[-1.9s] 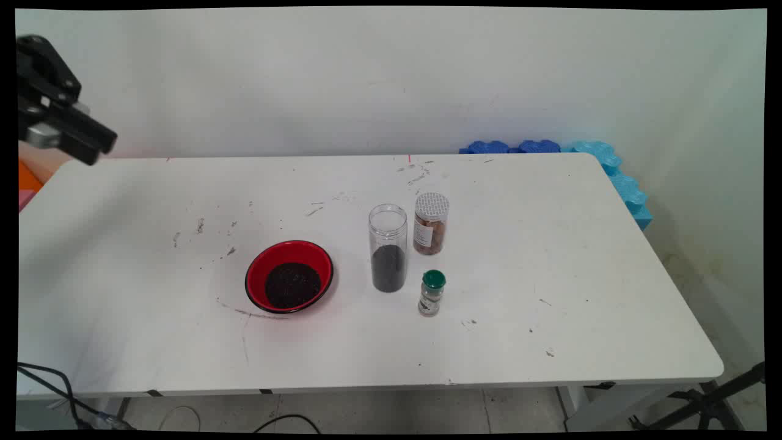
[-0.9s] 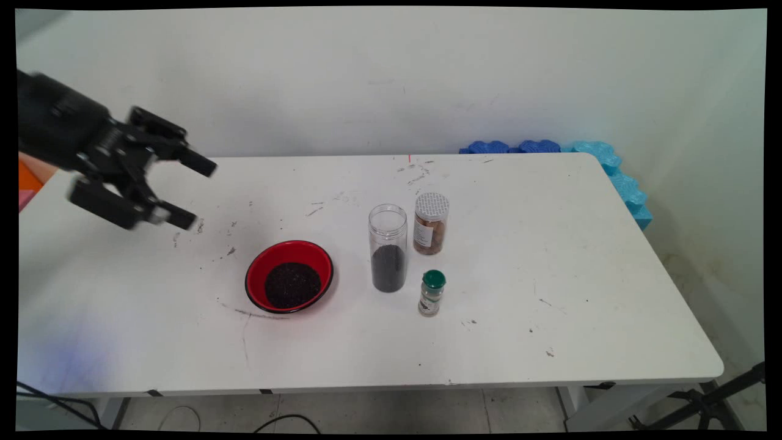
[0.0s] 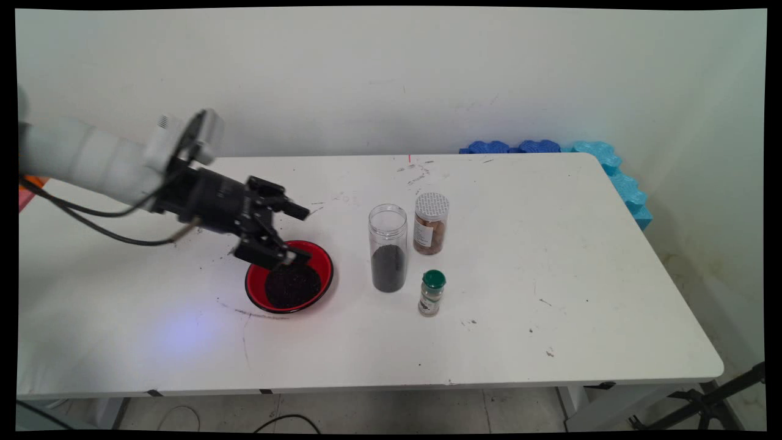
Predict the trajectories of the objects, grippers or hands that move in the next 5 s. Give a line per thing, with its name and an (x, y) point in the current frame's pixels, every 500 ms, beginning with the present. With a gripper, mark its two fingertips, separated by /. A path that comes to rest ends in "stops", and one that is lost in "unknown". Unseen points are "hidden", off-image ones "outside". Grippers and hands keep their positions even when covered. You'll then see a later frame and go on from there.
clear jar of black seeds: (389, 248) (389, 248) (389, 248) (389, 248) (390, 248) (386, 244) (371, 233) (335, 220) (279, 223) (241, 234) (228, 252)
black robot gripper: (307, 259)/(308, 215) (346, 264)/(340, 223) (371, 264)/(364, 226) (385, 262)/(378, 224) (393, 257)/(386, 227) (392, 251)/(386, 226) (376, 241)/(373, 214) (338, 229)/(338, 199) (276, 230)/(286, 201) (238, 238)/(250, 212) (229, 251)/(237, 229)

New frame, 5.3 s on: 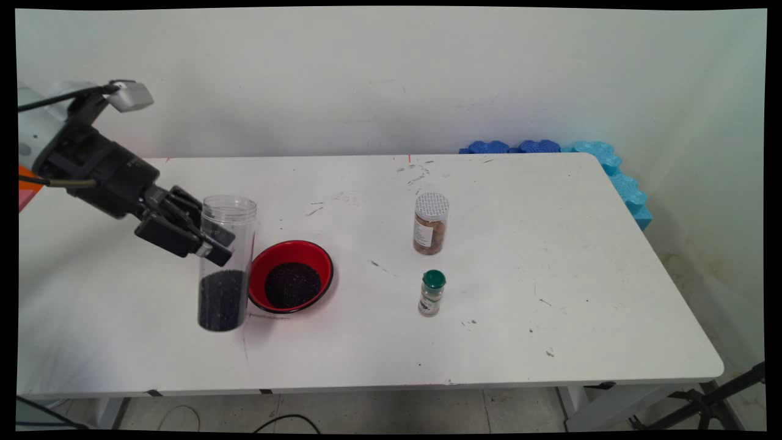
clear jar of black seeds: (226, 263) (234, 276) (250, 274) (256, 278) (266, 277) (278, 273) (289, 266) (299, 256) (307, 246) (314, 238) (319, 234)
black robot gripper: (229, 259)/(233, 240) (242, 261)/(234, 252) (260, 251)/(243, 256) (265, 249)/(245, 268) (274, 244)/(251, 271) (285, 235)/(256, 269) (293, 228)/(263, 265) (301, 222)/(273, 261) (308, 216)/(284, 257) (314, 209)/(294, 253) (316, 206)/(298, 251)

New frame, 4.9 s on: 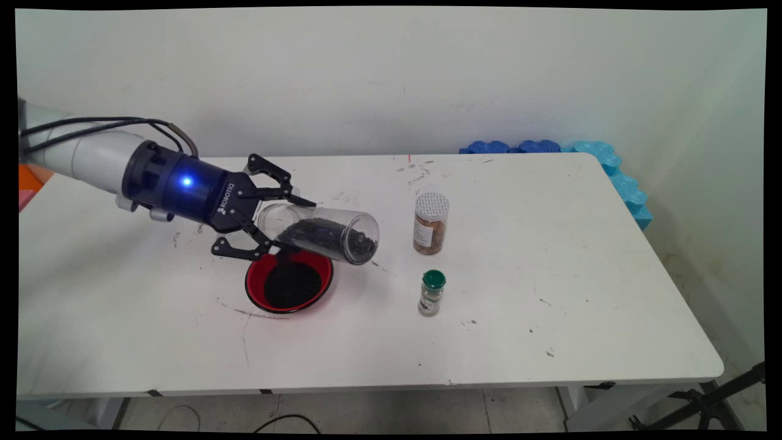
clear jar of black seeds: (319, 233) (318, 238) (310, 259) (305, 266) (307, 254) (310, 239) (315, 230) (319, 221) (324, 211) (327, 207) (330, 202)
black robot gripper: (316, 205)/(298, 251) (315, 209)/(297, 255) (310, 226)/(287, 266) (308, 232)/(286, 266) (312, 224)/(288, 251) (316, 211)/(296, 232) (321, 204)/(304, 219) (325, 198)/(312, 205) (330, 192)/(320, 192) (332, 196)/(326, 187) (334, 201)/(332, 182)

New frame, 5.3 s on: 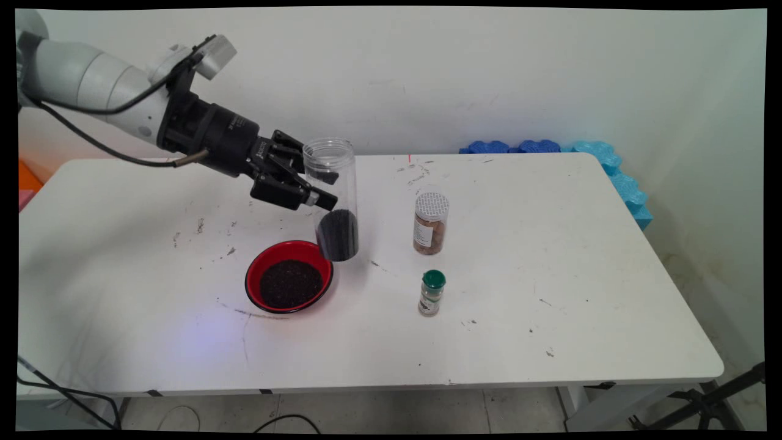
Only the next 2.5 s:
clear jar of black seeds: (332, 199) (337, 198) (342, 198) (348, 198) (365, 215) (382, 232)
black robot gripper: (335, 204)/(336, 178) (340, 205)/(341, 176) (345, 207)/(345, 174) (351, 209)/(351, 174) (369, 225)/(367, 192) (386, 241)/(383, 210)

